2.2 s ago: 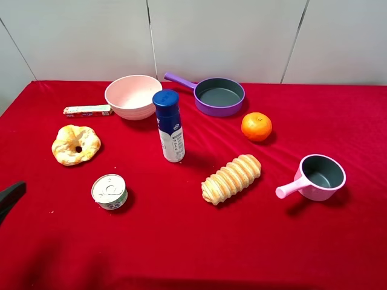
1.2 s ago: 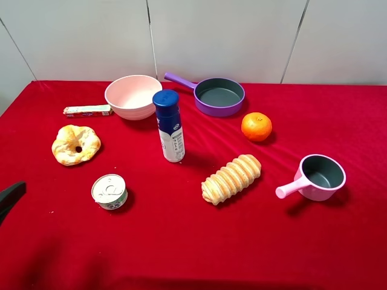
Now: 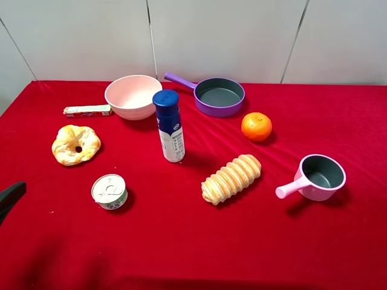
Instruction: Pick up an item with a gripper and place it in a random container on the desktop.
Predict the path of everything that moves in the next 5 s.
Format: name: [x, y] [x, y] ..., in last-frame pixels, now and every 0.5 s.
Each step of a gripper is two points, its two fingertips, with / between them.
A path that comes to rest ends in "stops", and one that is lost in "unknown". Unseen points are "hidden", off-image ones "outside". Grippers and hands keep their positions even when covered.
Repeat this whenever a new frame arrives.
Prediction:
black robot gripper: [24, 184]/[25, 190] [20, 182]/[22, 189] [16, 180]/[17, 186] [13, 178]/[14, 184] [36, 168]/[36, 175] [47, 153]/[46, 160] [57, 138]/[56, 145] [68, 123]/[66, 130] [73, 115]/[71, 121] [72, 114]/[69, 120] [70, 115]/[67, 120]

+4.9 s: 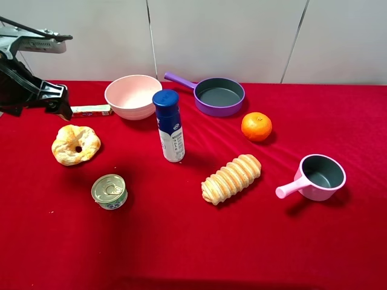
black robot gripper: [71, 114]/[68, 119] [67, 118]/[65, 123] [64, 123]/[61, 127] [49, 125]/[47, 130] [61, 130]/[58, 135] [64, 131]/[70, 139] [68, 132]/[82, 143] [68, 133]/[86, 146] [70, 134]/[86, 146] [73, 138]/[83, 146] [74, 140]/[81, 146]

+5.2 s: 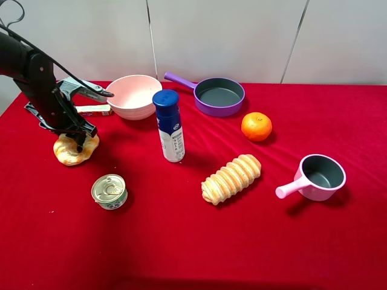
ring-shaped bread: [76, 147] [71, 145] [66, 143] [60, 130] [58, 109] [75, 87] [91, 73] [103, 64] [127, 72] [137, 85] [139, 95]
black robot gripper: [75, 140]/[81, 146] [70, 138]/[76, 144] [66, 136]/[71, 142] [59, 123]/[64, 129] [58, 103]/[63, 109] [74, 80]/[79, 86] [89, 65]/[94, 70] [101, 56]/[107, 61] [125, 64]/[130, 69] [134, 77]/[139, 81] [135, 88]/[140, 92]

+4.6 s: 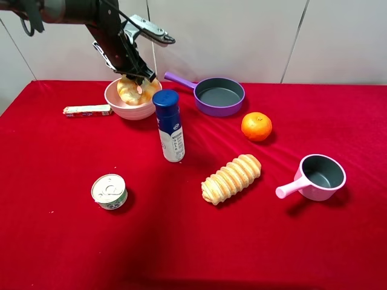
ring-shaped bread: [138, 89] [139, 97] stops
black robot gripper: [135, 81]/[140, 85] [135, 90]/[140, 94] [135, 90]/[141, 94] [131, 87]/[146, 96] [126, 83]/[146, 95] [119, 69]/[138, 83] [109, 58]/[128, 75] [93, 56]/[111, 79] [64, 85]/[81, 109] [36, 114]/[51, 139] [15, 142]/[27, 167]

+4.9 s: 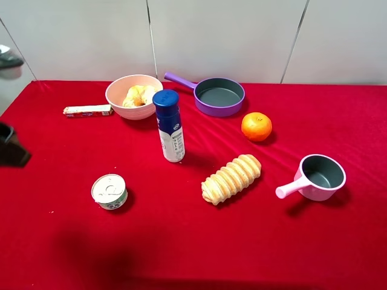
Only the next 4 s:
black robot gripper: [14, 136]/[28, 162] [18, 161]/[26, 181] [22, 187]/[24, 201] [19, 201]/[19, 211] [11, 207]/[12, 214] [4, 212]/[4, 218] outside outside outside

